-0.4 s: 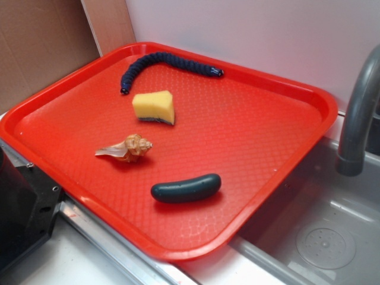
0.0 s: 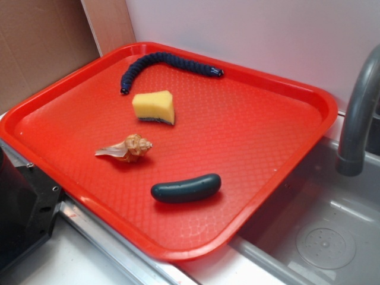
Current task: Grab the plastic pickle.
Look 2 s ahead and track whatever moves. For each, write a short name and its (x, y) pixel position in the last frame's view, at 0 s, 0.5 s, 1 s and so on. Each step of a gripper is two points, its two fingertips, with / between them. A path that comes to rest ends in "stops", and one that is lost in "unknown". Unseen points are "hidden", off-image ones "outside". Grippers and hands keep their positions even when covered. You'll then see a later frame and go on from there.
dark green plastic pickle: (186, 189) (186, 189) (186, 189) (161, 164) (136, 139)
robot's right gripper: outside (102, 102)/(110, 141) (165, 156)/(163, 203) (203, 182)/(200, 226) (169, 173)/(168, 203)

